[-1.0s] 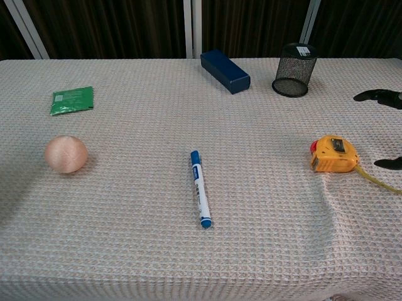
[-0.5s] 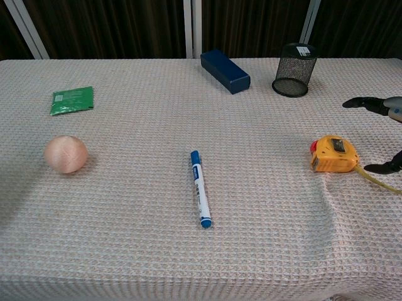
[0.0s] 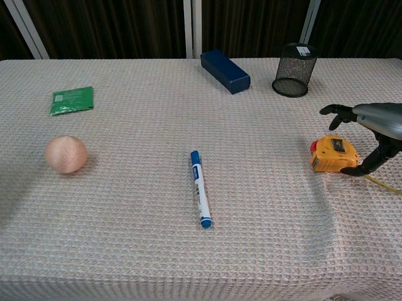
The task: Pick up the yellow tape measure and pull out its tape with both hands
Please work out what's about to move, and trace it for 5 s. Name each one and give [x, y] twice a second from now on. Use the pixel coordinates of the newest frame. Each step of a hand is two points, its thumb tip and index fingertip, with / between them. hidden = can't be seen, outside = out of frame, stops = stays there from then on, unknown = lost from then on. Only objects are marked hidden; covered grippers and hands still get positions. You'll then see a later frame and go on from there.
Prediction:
yellow tape measure: [334, 154] [332, 149] [315, 124] [236, 65] [164, 38] [152, 36] [150, 40] [149, 40] [148, 37] [152, 40] [160, 60]
left robot hand: outside outside outside outside outside outside [148, 16]/[142, 12] [146, 12]/[144, 9] [138, 2]/[144, 2] [133, 1]/[138, 0] outside
right robot hand: [341, 171]/[320, 112] [330, 165]/[316, 128] [308, 140]/[303, 107] [226, 72]/[237, 43] [151, 35]/[174, 27] [139, 35]/[163, 21] [136, 39]/[161, 24] [136, 40]/[161, 25] [135, 40]/[159, 23] [140, 44]/[163, 27] [149, 65]/[169, 47]

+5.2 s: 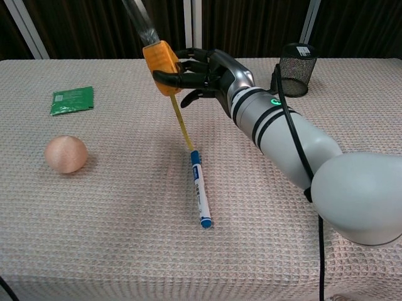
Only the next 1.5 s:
yellow tape measure: [163, 68] [168, 70] [170, 83] [180, 88]
right robot hand: [153, 74]/[172, 55] [158, 76]/[177, 56] [161, 91]/[177, 65] [171, 98]/[183, 68]

